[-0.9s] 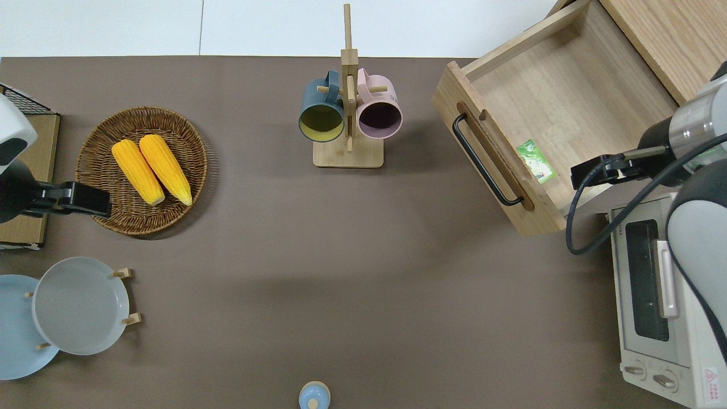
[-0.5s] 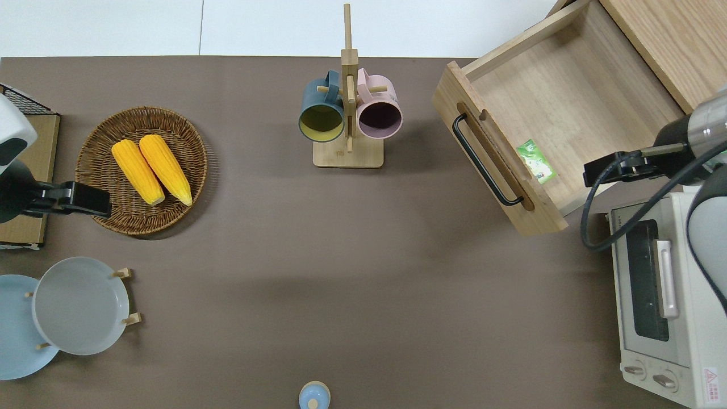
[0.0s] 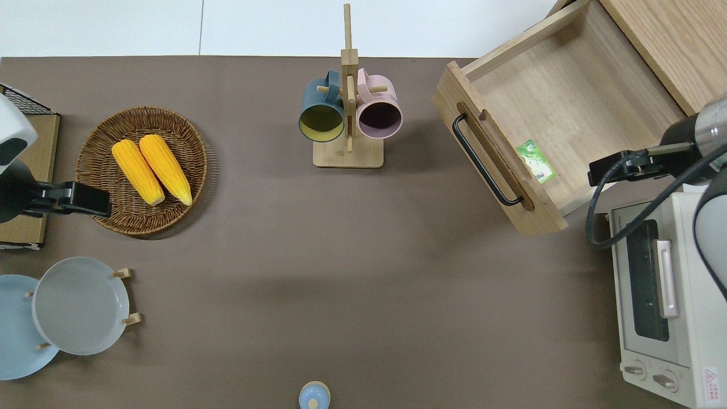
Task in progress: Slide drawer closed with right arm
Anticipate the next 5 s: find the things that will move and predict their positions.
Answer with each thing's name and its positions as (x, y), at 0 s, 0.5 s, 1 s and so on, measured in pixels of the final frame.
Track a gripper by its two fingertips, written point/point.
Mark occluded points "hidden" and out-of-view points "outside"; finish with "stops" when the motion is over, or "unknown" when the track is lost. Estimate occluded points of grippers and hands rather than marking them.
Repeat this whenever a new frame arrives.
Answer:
right gripper: (590, 166)/(592, 181) (574, 174)/(576, 189) (579, 176)/(582, 191) (598, 176)/(600, 189) (614, 181)/(616, 194) (569, 192)/(572, 205) (476, 204)/(483, 216) (467, 179)/(475, 190) (469, 166)/(477, 178) (477, 161)/(485, 173) (487, 155)/(495, 167)

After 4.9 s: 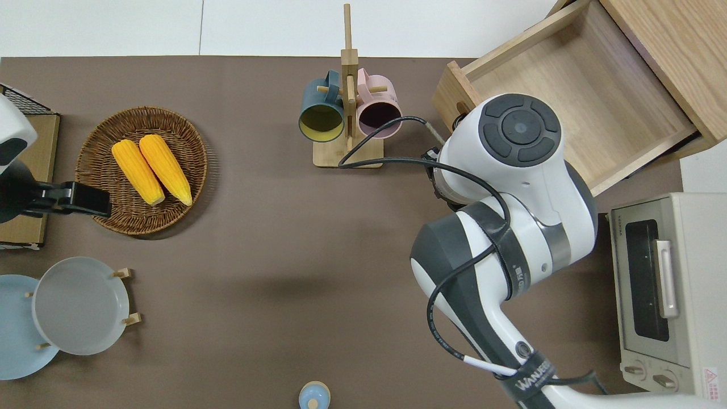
wooden drawer with black handle: (568, 114) (583, 104) (612, 87) (643, 69) (664, 57) (678, 48) (688, 42) (695, 38) stops
right gripper: (483, 158)/(491, 169) (500, 148)/(508, 159) (529, 130)/(537, 142) (560, 112)/(568, 123) (581, 100)/(589, 111) (595, 92)/(603, 103) (605, 86)/(613, 98) (614, 82)/(622, 93) (613, 83)/(621, 94) (602, 94)/(610, 105) (577, 133)/(582, 145)

